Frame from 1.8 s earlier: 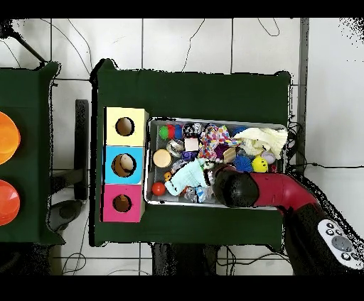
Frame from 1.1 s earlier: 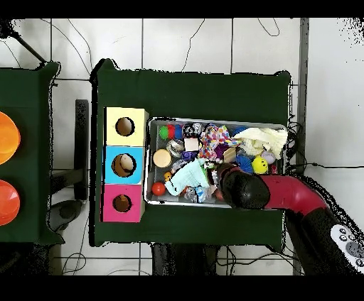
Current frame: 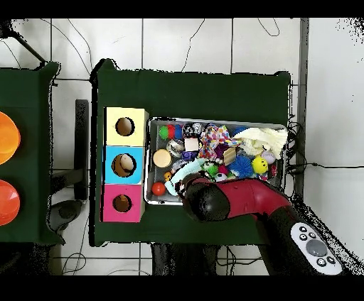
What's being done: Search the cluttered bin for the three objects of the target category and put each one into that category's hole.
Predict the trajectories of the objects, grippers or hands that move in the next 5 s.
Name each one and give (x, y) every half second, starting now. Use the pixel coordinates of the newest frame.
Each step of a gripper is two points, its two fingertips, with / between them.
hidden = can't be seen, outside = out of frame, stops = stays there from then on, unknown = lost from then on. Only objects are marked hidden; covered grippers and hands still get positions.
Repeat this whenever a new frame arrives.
gripper: (185, 180)/(195, 175) (184, 179)/(194, 173) (184, 179)/(194, 173) (189, 182)/(199, 177) (185, 186)/(195, 181) (176, 193)/(186, 187) (175, 196)/(184, 191) (174, 199)/(183, 193) (172, 197)/(181, 191) (172, 196)/(180, 191) (178, 193)/(187, 188)

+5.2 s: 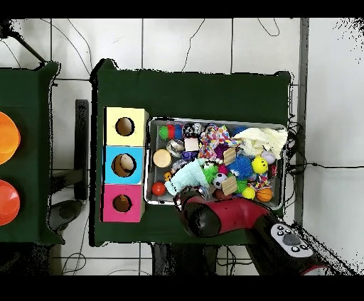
gripper: (183, 193)/(192, 188) (193, 194)/(203, 189) (196, 193)/(207, 189) (194, 193)/(204, 188) (188, 192)/(198, 187) (176, 182)/(186, 177) (174, 174)/(184, 169) (177, 172)/(187, 167) (179, 171)/(189, 166) (181, 170)/(191, 165) (173, 175)/(183, 170)

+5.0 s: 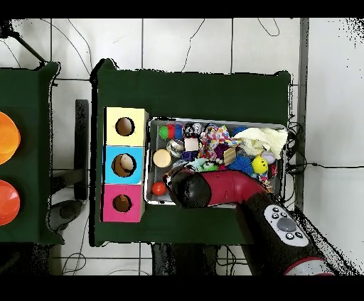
gripper: (174, 174)/(184, 169) (166, 183)/(175, 178) (165, 186)/(174, 181) (165, 185)/(174, 180) (167, 180)/(176, 175) (169, 177)/(178, 172) (171, 176)/(180, 171) (174, 176)/(184, 171) stops

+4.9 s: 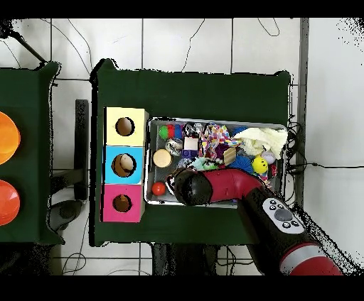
gripper: (176, 177)/(185, 172) (182, 174)/(182, 174) (182, 174)/(182, 174) (184, 172)/(184, 172) (189, 167)/(189, 167) (197, 166)/(197, 166) (196, 167)/(196, 167) (195, 167)/(195, 167) (189, 169)/(199, 164) (189, 169)/(199, 164) (184, 172)/(194, 167)

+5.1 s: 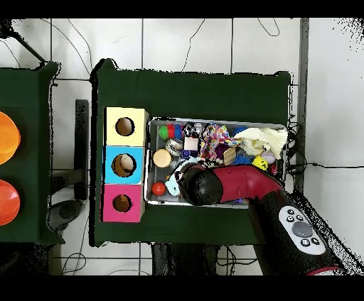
gripper: (185, 171)/(195, 166) (181, 176)/(191, 170) (179, 178)/(189, 173) (177, 180)/(186, 175) (174, 182)/(183, 176) (174, 182)/(183, 177) (174, 182)/(182, 177) (174, 183)/(183, 177) (176, 181)/(182, 178) (180, 179)/(180, 179) (180, 179)/(180, 179)

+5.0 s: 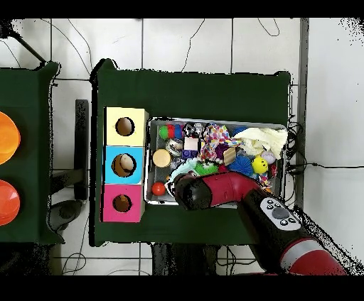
light blue cloth: (185, 176) (186, 176) (187, 173) (188, 171) (188, 172) (191, 174) (197, 177) (196, 176) (191, 177) (192, 180) (196, 180)
gripper: (180, 179)/(180, 179) (184, 176)/(184, 176) (195, 176)/(195, 176) (199, 174)/(199, 174) (198, 175)/(198, 175) (198, 180)/(198, 180) (207, 186)/(207, 186) (206, 186)/(206, 186) (200, 185)/(200, 185) (200, 188)/(200, 188) (206, 188)/(206, 188)

